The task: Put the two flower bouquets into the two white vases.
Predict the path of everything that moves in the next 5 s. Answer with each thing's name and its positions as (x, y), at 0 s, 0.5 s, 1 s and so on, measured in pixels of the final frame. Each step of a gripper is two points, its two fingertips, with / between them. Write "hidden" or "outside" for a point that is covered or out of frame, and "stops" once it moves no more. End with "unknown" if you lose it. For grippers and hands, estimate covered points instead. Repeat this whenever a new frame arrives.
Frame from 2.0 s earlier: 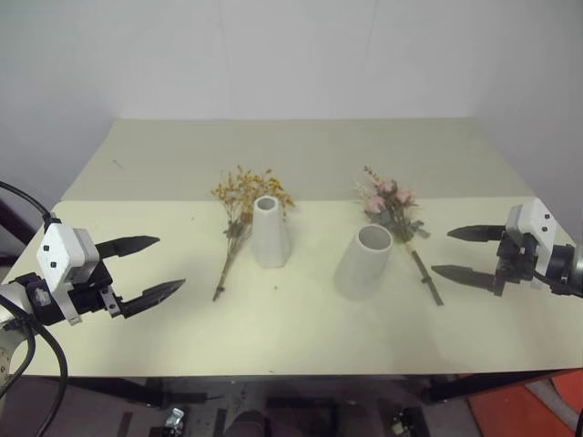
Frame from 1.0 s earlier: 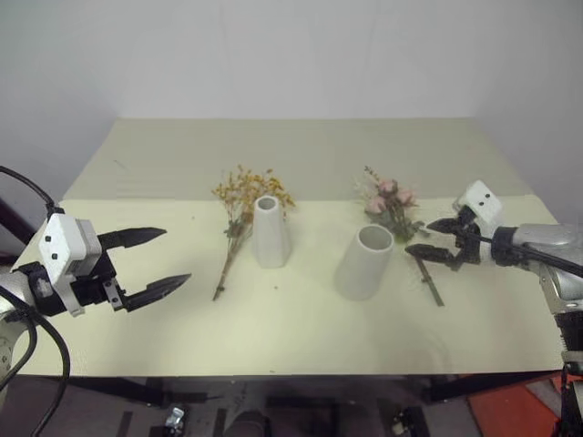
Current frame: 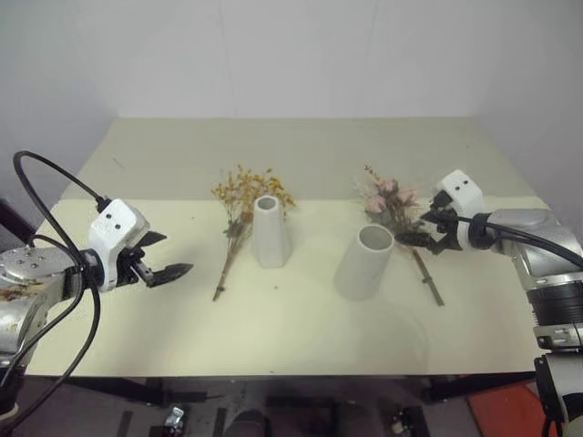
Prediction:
yellow flower bouquet: (243, 216) (243, 216) (243, 216) (243, 216) (234, 185) (211, 107) (195, 17) (240, 34) (264, 57) (262, 74) (266, 86)
left gripper: (168, 237)/(193, 265) (169, 236)/(196, 263) (185, 230)/(220, 252) (210, 245)/(239, 267) (212, 236)/(227, 248) (201, 186)/(206, 187) (220, 101)/(227, 103) (257, 125)/(263, 127) (273, 146)/(279, 149) (268, 165)/(275, 168) (270, 171)/(277, 174)
right gripper: (420, 217)/(394, 238) (415, 165)/(394, 198) (406, 167)/(393, 206) (405, 168)/(394, 209) (403, 173)/(391, 212) (402, 176)/(391, 216) (400, 185)/(388, 225) (401, 187)/(388, 227) stops

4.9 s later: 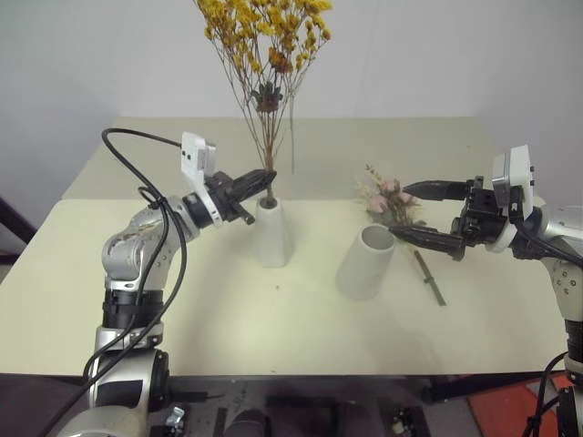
yellow flower bouquet: (266, 84) (265, 94) (269, 113) (277, 151) (278, 163) (278, 165) (279, 165) (279, 165) (278, 165) (277, 165) (273, 165)
pink rose bouquet: (396, 220) (396, 220) (396, 220) (396, 220) (396, 220) (396, 220) (396, 220) (396, 220) (396, 220) (396, 220) (407, 179)
left gripper: (271, 169)/(277, 172) (270, 178)/(276, 181) (268, 184)/(278, 188) (262, 186)/(282, 195) (256, 184)/(282, 200) (234, 189)/(260, 211) (239, 199)/(258, 235) (256, 213)/(266, 261) (267, 218)/(272, 270) stops
right gripper: (402, 189)/(388, 229) (404, 189)/(389, 229) (407, 188)/(392, 227) (407, 188)/(392, 227) (407, 188)/(392, 227) (406, 188)/(392, 227) (412, 196)/(396, 230) (419, 208)/(400, 235) (416, 226)/(395, 245) (407, 238)/(394, 247) (414, 208)/(407, 212)

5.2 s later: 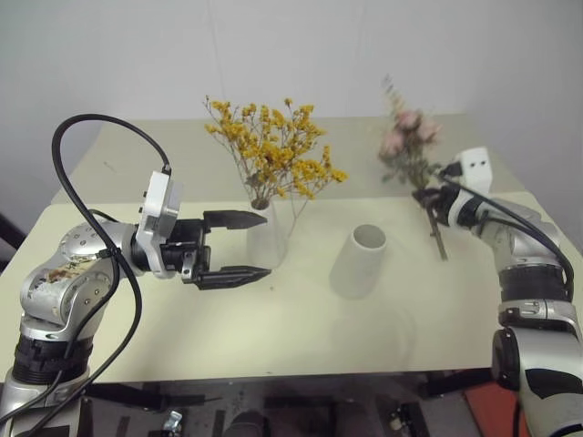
pink rose bouquet: (413, 159) (465, 53) (445, 58) (411, 76) (388, 102) (373, 129) (368, 140) (372, 142) (375, 144) (380, 145) (383, 145)
left gripper: (268, 220)/(271, 271) (266, 216)/(271, 265) (266, 214)/(270, 263) (267, 211)/(270, 260) (267, 209)/(270, 259) (266, 209)/(269, 257) (265, 208)/(268, 257) (262, 211)/(266, 259) (255, 216)/(262, 263) (242, 223)/(253, 267) (225, 223)/(240, 265)
right gripper: (418, 192)/(413, 195) (444, 100)/(437, 101) (421, 114)/(414, 115) (390, 138)/(383, 140) (375, 161)/(364, 164) (378, 167)/(356, 180) (391, 172)/(364, 192) (408, 188)/(386, 210) (421, 206)/(405, 230) (425, 214)/(409, 242) (428, 217)/(414, 246)

